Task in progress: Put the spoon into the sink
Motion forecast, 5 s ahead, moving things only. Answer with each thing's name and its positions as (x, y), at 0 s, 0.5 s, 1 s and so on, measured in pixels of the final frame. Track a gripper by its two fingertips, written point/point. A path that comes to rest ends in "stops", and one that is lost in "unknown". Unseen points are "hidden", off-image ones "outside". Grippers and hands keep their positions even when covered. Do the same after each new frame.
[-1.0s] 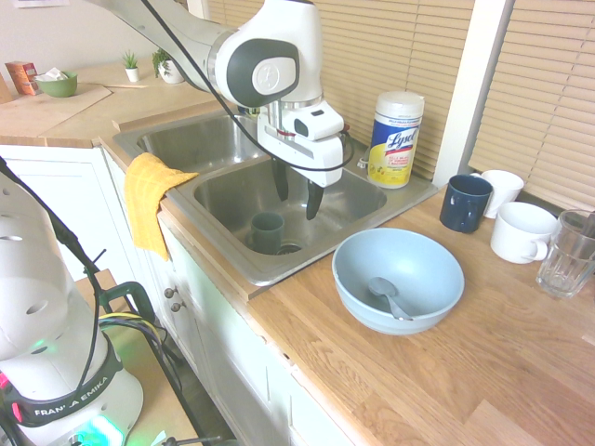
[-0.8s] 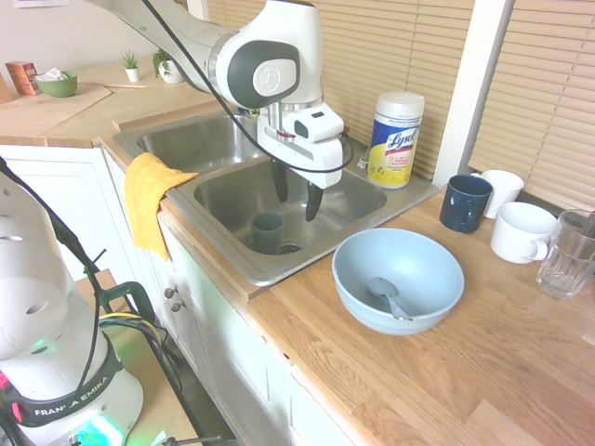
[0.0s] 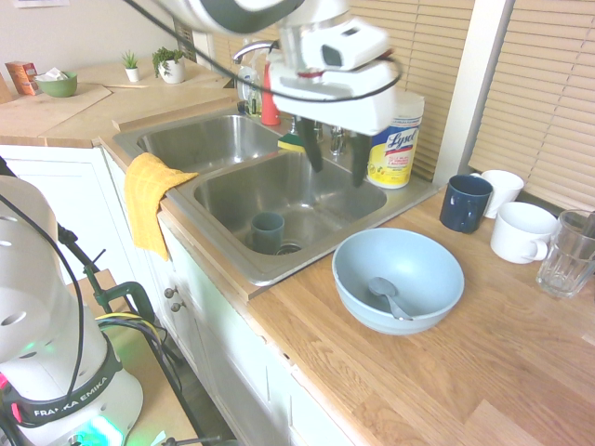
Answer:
metal spoon: (389, 296) (389, 296) (389, 296) (389, 296) (389, 297) (391, 297) (391, 295) (387, 279) (365, 204) (318, 193) (306, 227)
robot gripper: (318, 172)/(358, 188) (345, 210)/(396, 233) (349, 260)/(401, 287) (358, 285)/(408, 310) (361, 297)/(404, 315) (371, 304)/(398, 315) (381, 305)/(395, 311) (384, 291)/(389, 293) (361, 215)/(365, 217) (314, 200)/(319, 200) (304, 234)/(309, 234)

